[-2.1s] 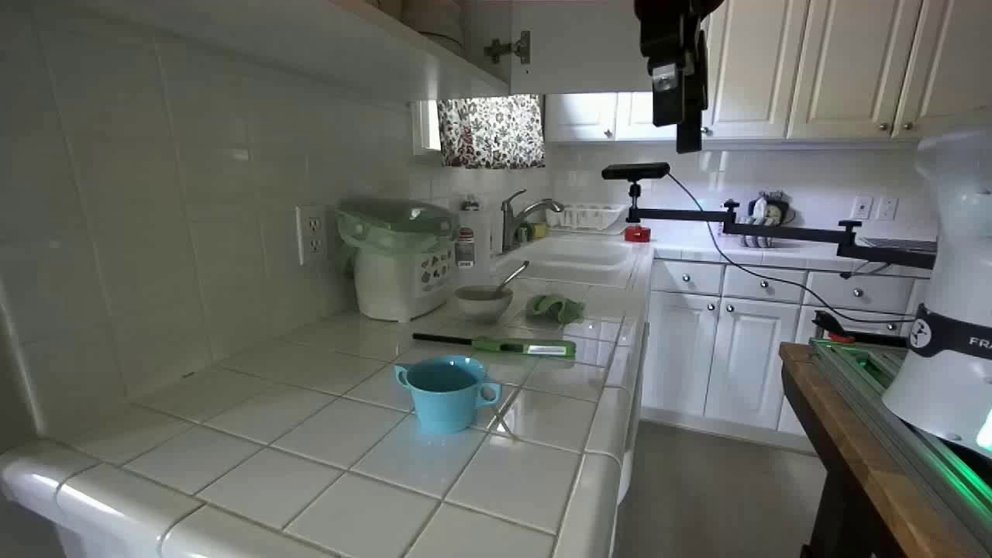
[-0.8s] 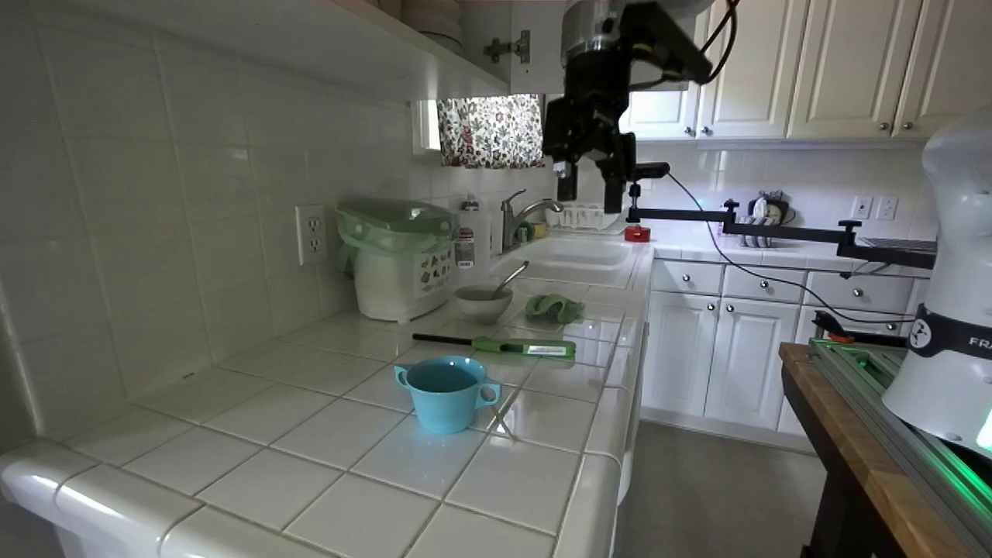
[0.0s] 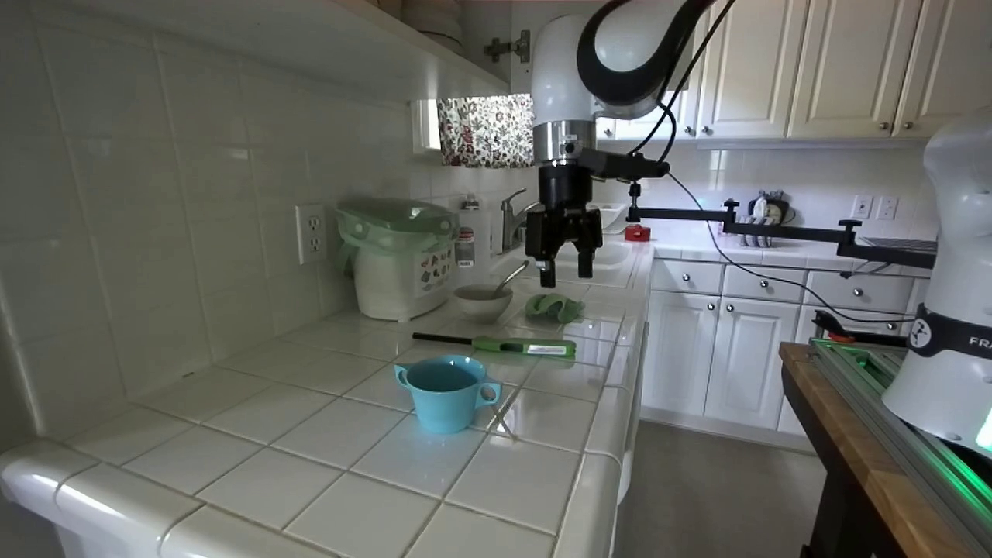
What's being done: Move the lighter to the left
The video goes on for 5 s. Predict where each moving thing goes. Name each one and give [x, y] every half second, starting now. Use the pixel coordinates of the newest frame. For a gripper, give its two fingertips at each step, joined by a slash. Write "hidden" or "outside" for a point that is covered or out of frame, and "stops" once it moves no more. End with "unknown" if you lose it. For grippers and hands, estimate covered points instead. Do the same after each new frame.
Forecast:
gripper: [583, 278]/[550, 288] [576, 277]/[543, 288] [553, 267]/[529, 279] [543, 282]/[527, 297] [552, 288]/[538, 312] [545, 297]/[534, 328] [533, 303]/[522, 334] [539, 320]/[531, 353] [532, 326]/[525, 361] [527, 333]/[522, 358] [525, 334]/[523, 350]

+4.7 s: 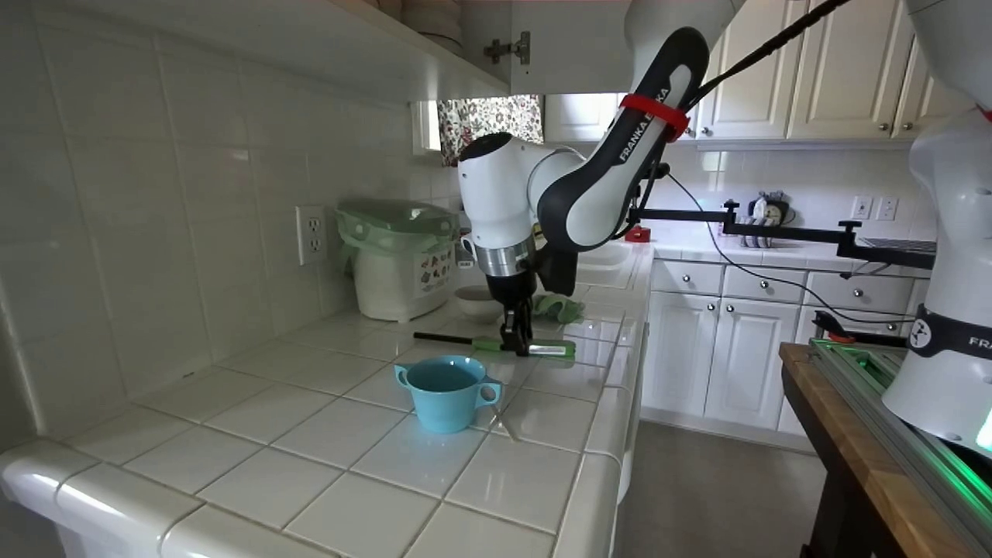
green utility lighter: [507, 346] [503, 344] [483, 346] [469, 351] [465, 357] stops
gripper: [525, 337]/[522, 354] [525, 334]/[522, 350] [501, 338]/[498, 352] [480, 352]/[478, 361] [478, 353]/[477, 358] [490, 344]/[489, 353] [495, 298]/[489, 328] [508, 316]/[499, 352] [502, 329]/[489, 365] [498, 348]/[487, 375] [490, 357]/[483, 372]

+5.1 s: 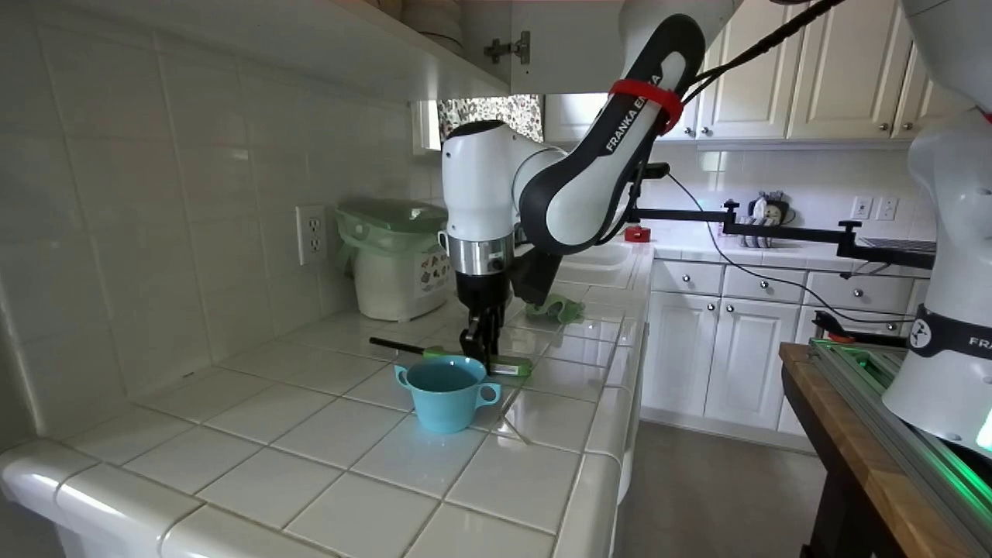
green utility lighter: [462, 358] [441, 350] [434, 329] [449, 329] [465, 329] [472, 332] [477, 335] [478, 334] [482, 340] stops
gripper: [490, 357]/[483, 372] [471, 352]/[465, 364] [468, 339]/[466, 344] [491, 346]/[491, 345] [501, 341]/[502, 336] [512, 344]/[514, 337] [514, 349]/[516, 339] [515, 349]/[517, 336] [519, 357]/[522, 342] stops

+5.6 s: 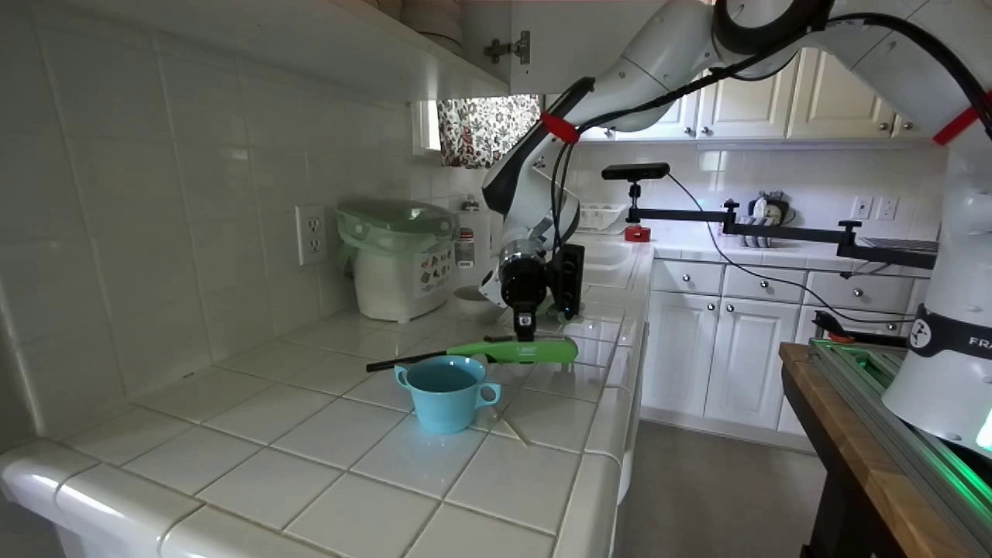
green utility lighter: [488, 352] [490, 356] [490, 359] [490, 365] [490, 375] [490, 384] stops
gripper: [531, 365]/[531, 347] [532, 369]/[531, 350] [533, 372]/[531, 353] [532, 370]/[529, 351] [531, 368]/[529, 350] [533, 372]/[523, 333] [530, 372]/[519, 332] [516, 364]/[506, 328] [507, 347]/[500, 322] [528, 310]/[532, 290] [544, 267]/[552, 264]

